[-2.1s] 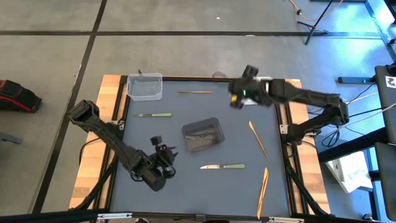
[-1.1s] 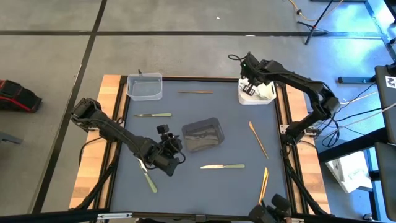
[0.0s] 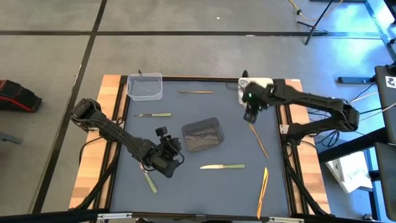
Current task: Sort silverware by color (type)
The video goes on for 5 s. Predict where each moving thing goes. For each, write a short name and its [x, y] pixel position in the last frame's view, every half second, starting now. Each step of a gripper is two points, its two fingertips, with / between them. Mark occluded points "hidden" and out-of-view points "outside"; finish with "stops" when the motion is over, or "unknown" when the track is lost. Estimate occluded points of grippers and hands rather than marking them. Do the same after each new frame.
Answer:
gold knife: [257, 138] [257, 138] [257, 138] [257, 138] [254, 139] [249, 138] [232, 134] [214, 133] [208, 135] [205, 136] [205, 136]
robot's left gripper: [179, 139]/[181, 143] [181, 144]/[183, 149] [180, 152]/[182, 157] [181, 153]/[183, 158] [182, 153]/[184, 158] stops
robot's right gripper: [246, 113]/[249, 107] [254, 131]/[258, 126] [256, 142]/[260, 137] [259, 141]/[261, 139] [258, 141]/[258, 140] [252, 140]/[252, 140] [228, 133]/[228, 133] [207, 134]/[207, 134] [209, 135]/[209, 135] [209, 136]/[209, 134] [223, 144]/[223, 137]

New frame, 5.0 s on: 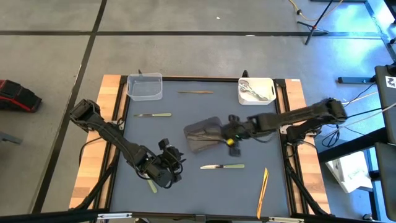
gold knife: [263, 189] [263, 189] [263, 189] [263, 189] [262, 188] [261, 188] [261, 187] [260, 187] [259, 187] [250, 181] [238, 172]
robot's left gripper: [184, 155]/[186, 160] [191, 165]/[192, 170] [193, 179]/[193, 184] stops
robot's right gripper: [223, 144]/[223, 137] [256, 172]/[255, 165] [261, 194]/[259, 187] [261, 202]/[259, 195] [256, 198]/[254, 191] [251, 195]/[249, 188] [256, 194]/[255, 187] [254, 191]/[253, 187] [253, 188]/[253, 187] [249, 184]/[249, 184] [233, 174]/[233, 174]

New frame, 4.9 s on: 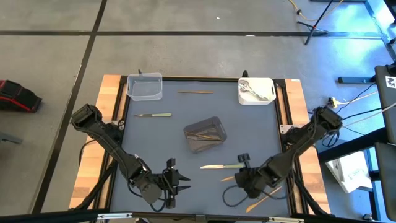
gold knife: [241, 175] [225, 158] [209, 136] [209, 131] [206, 132] stops
robot's right gripper: [237, 176]/[236, 176] [216, 155]/[216, 155] [201, 136]/[201, 136] [206, 132]/[206, 131] [201, 131]/[201, 130] [197, 135]/[197, 135] [201, 137]/[201, 136] [212, 151]/[211, 143] [251, 190]/[249, 182] [270, 198]/[267, 190] [267, 200]/[265, 193]

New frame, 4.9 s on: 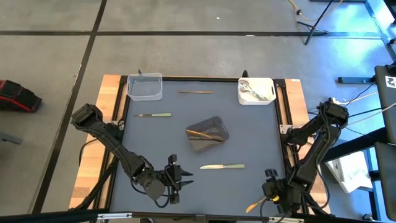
gold knife: [263, 199] [263, 199] [263, 199] [254, 190] [237, 173] [218, 146] [208, 136] stops
robot's left gripper: [193, 176]/[193, 181] [193, 176]/[193, 181] [193, 175]/[193, 181] [193, 176]/[193, 181] [193, 176]/[193, 181] [193, 176]/[193, 181] [193, 176]/[193, 182] [192, 178]/[192, 183] [194, 174]/[194, 180] [196, 160]/[197, 165] [193, 128]/[194, 132]
robot's right gripper: [268, 200]/[265, 192] [268, 200]/[266, 192] [266, 196]/[266, 195] [260, 194]/[260, 194] [239, 172]/[239, 172] [213, 146]/[213, 146] [204, 134]/[204, 134] [210, 136]/[210, 136] [213, 137]/[214, 129] [218, 120]/[219, 113] [218, 96]/[219, 91]

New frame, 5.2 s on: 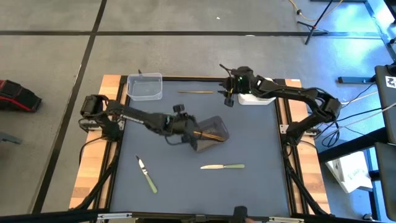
gold knife: [196, 92] [196, 92] [196, 92] [196, 92] [196, 92] [196, 92] [196, 93] [197, 95] [198, 98] [199, 110] [201, 131]
robot's left gripper: [192, 117]/[193, 121] [196, 91]/[197, 95] [190, 75]/[191, 79] [188, 85]/[189, 88] [185, 87]/[186, 91] [184, 91]/[185, 94] [184, 92]/[184, 94] [185, 92]/[185, 92] [187, 90]/[187, 90] [183, 112]/[183, 112] [185, 129]/[185, 129]
robot's right gripper: [218, 91]/[219, 86] [216, 84]/[218, 78] [219, 80]/[221, 75] [219, 82]/[221, 77] [219, 84]/[220, 79] [219, 85]/[220, 79] [218, 85]/[220, 80] [218, 85]/[220, 80] [226, 88]/[228, 83] [232, 95]/[234, 90] [232, 95]/[234, 90]

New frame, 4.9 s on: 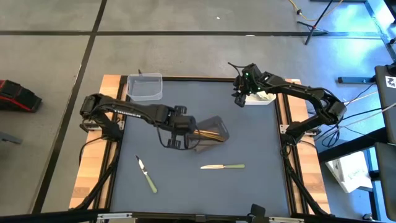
green-handled knife: hidden hidden hidden [153, 115] [153, 115] hidden [153, 115] [153, 115] [153, 117] [150, 107] [146, 96]
robot's left gripper: [184, 129]/[184, 129] [192, 130]/[192, 131] [193, 128]/[192, 131] [171, 135]/[171, 138] [165, 136]/[166, 138] [170, 122]/[171, 126] [163, 110]/[165, 116] [159, 114]/[160, 118] [160, 116]/[160, 117] [160, 100]/[160, 101] [157, 82]/[157, 83]
robot's right gripper: [232, 95]/[234, 90] [230, 94]/[232, 89] [230, 95]/[231, 91] [227, 98]/[229, 93] [226, 102]/[227, 96] [225, 116]/[225, 110] stops

